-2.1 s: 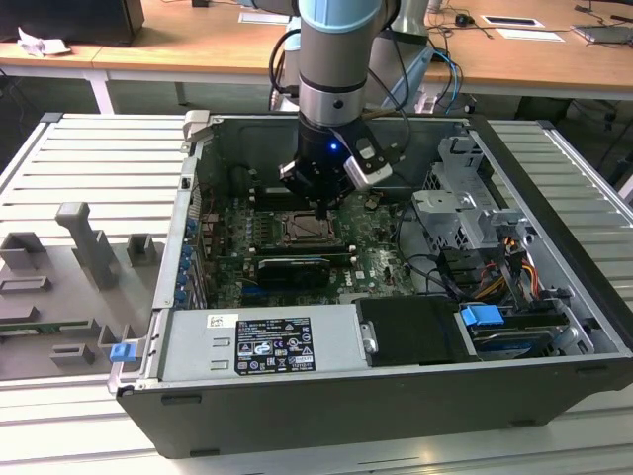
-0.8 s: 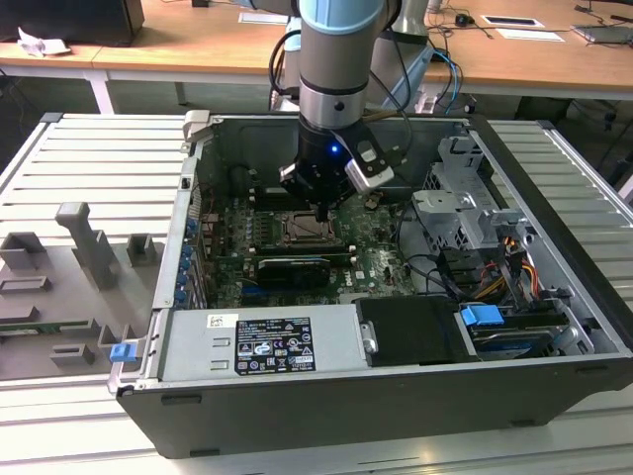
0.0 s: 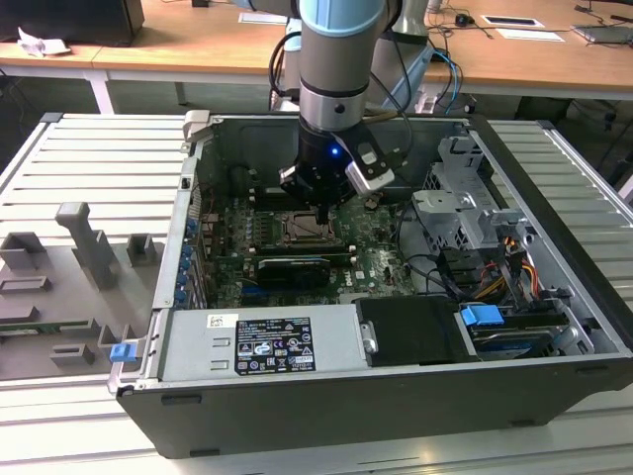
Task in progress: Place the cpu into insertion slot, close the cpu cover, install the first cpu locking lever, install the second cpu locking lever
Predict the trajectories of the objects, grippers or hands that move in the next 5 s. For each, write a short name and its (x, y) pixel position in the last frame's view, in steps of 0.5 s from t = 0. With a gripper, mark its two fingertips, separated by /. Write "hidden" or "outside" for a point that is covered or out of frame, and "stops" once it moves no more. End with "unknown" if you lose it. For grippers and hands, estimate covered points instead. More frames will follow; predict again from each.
gripper: (322, 225)/(322, 225) (322, 222)/(322, 222) (323, 226)/(323, 226) (323, 226)/(323, 226) (323, 229)/(323, 229) (324, 232)/(323, 232) (317, 236)/(316, 236) (306, 237)/(306, 237) (306, 237)/(306, 237) stops

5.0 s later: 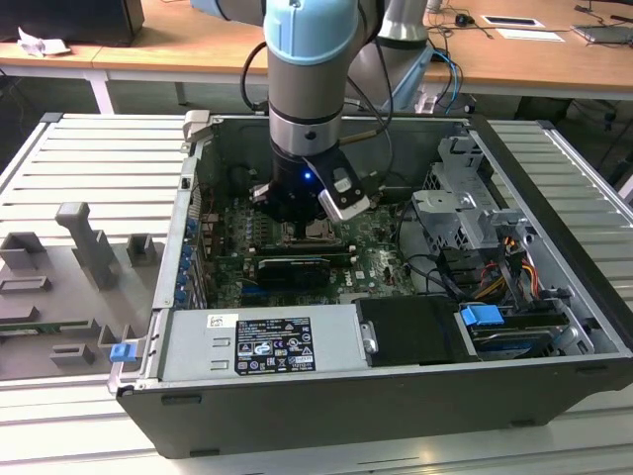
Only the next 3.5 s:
gripper: (302, 239)/(301, 239) (297, 241)/(297, 241) (292, 240)/(292, 240) (288, 239)/(288, 239) (288, 245)/(287, 245) (287, 249)/(286, 249) (284, 247)/(284, 248) (282, 246)/(282, 246)

